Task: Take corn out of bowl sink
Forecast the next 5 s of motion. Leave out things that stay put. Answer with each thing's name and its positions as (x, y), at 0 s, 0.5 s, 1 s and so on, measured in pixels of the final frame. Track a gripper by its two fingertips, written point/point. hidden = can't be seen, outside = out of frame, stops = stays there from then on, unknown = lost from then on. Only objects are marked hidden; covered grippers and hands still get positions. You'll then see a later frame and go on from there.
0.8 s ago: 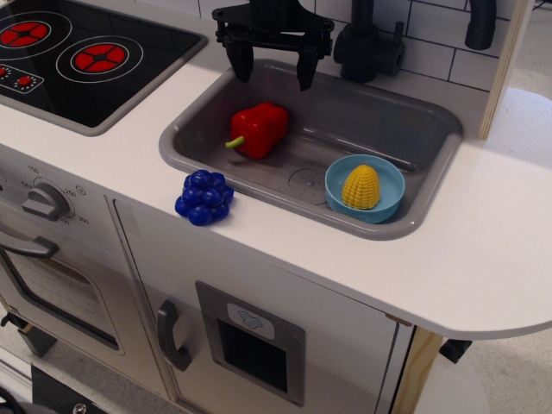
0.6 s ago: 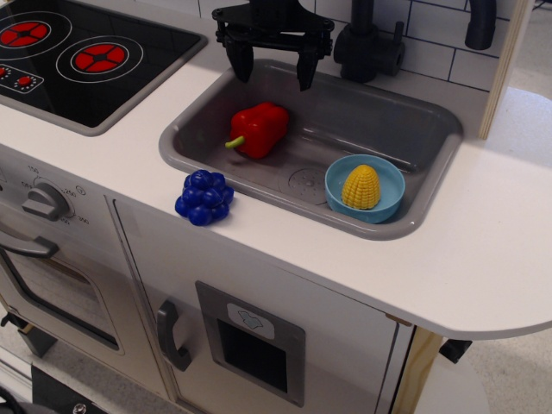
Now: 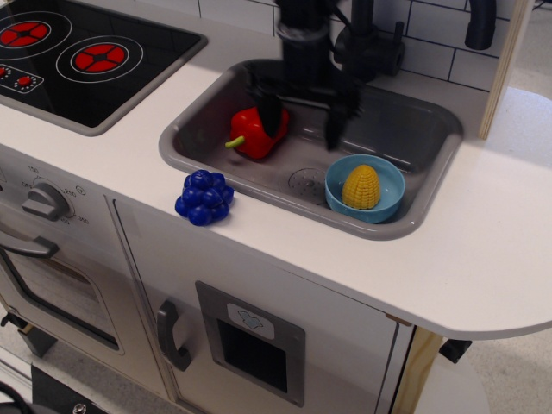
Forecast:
yellow toy corn: (361, 188) (361, 188) (361, 188) (361, 188) (360, 187) (374, 181) (348, 143) (297, 137) (256, 158) (257, 171) (264, 180)
black robot gripper: (272, 136)/(331, 149) (302, 149)/(365, 164) (322, 162)/(382, 177) (331, 175)/(376, 187) (348, 179)/(374, 186) (359, 171)/(387, 176) (329, 132)/(358, 136) (277, 126)/(304, 130) (236, 149)/(261, 154) (236, 164)/(269, 172) (243, 172)/(291, 186)

